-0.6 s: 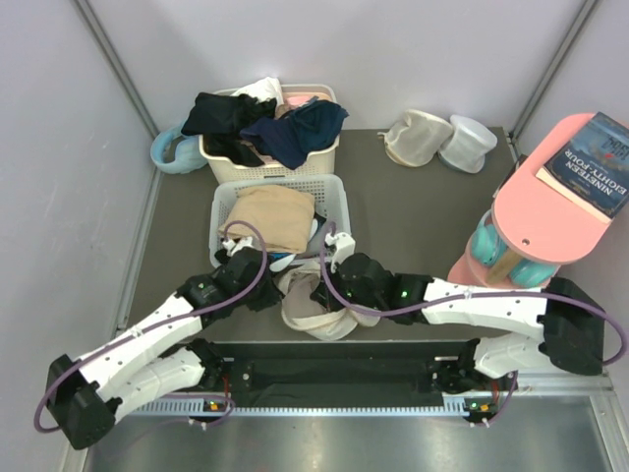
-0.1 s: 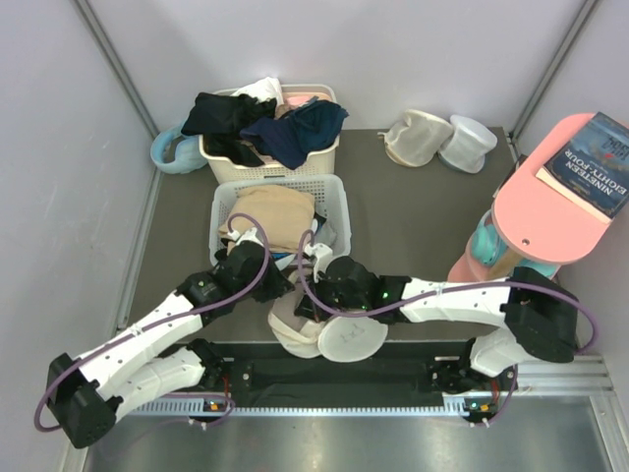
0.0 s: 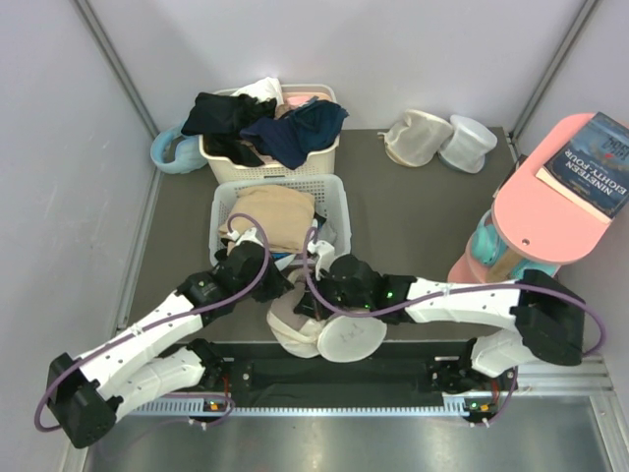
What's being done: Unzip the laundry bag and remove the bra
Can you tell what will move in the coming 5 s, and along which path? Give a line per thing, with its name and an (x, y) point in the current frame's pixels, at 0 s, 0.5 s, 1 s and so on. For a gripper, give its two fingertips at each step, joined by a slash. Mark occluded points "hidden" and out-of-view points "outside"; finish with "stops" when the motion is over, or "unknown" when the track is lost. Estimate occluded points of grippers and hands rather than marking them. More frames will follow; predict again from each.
cream round mesh laundry bag: (325, 320) (331, 316) (335, 313) (337, 312) (341, 310) (345, 303) (346, 300) (349, 299) (352, 302) stops
taupe bra: (294, 307) (305, 304) (314, 301) (316, 301) (320, 295) (326, 276) (336, 247) (332, 178) (312, 82) (303, 88) (297, 95)
robot's left gripper: (291, 286)/(291, 286) (293, 289)/(293, 289) (272, 284)/(298, 274) (288, 290)/(314, 286) (310, 294)/(316, 294) (317, 272)/(317, 272) (319, 248)/(319, 248) (308, 165)/(308, 165) (277, 39)/(277, 39) (261, 96)/(277, 92) (227, 86)/(260, 76)
robot's right gripper: (294, 309)/(294, 309) (312, 292)/(312, 292) (318, 302)/(318, 302) (319, 300)/(319, 300) (323, 298)/(323, 298) (331, 301)/(346, 295) (337, 313)/(358, 304) (343, 308)/(366, 299) (351, 291)/(376, 284) (354, 288)/(380, 282) (371, 280)/(401, 279)

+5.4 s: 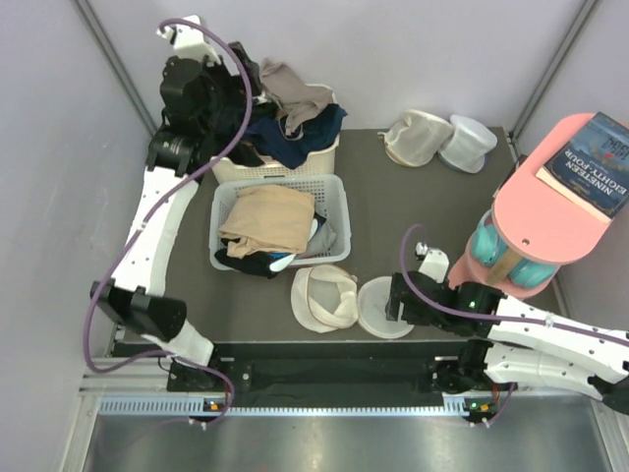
cream round mesh laundry bag: (354, 302) (354, 302) (354, 302) (353, 302) (352, 302) (350, 293) (331, 304) (313, 314) (307, 315) stops
robot's left gripper: (217, 74)/(256, 66) (286, 221)/(318, 225) (286, 268)/(313, 269) (296, 287)/(315, 287) (304, 297)/(304, 297) (317, 301)/(317, 301) (314, 312)/(314, 312) (297, 315)/(297, 315) (263, 310)/(285, 302) (248, 292)/(280, 283) (199, 225)/(227, 205)
robot's right gripper: (388, 308)/(416, 310) (396, 325)/(421, 330) (399, 317)/(421, 324) (404, 314)/(416, 317) (415, 301)/(415, 301) (399, 270)/(399, 270) (338, 297)/(338, 297) (302, 316)/(303, 315) (291, 322)/(304, 314) (294, 310)/(323, 294) (370, 249)/(403, 247)

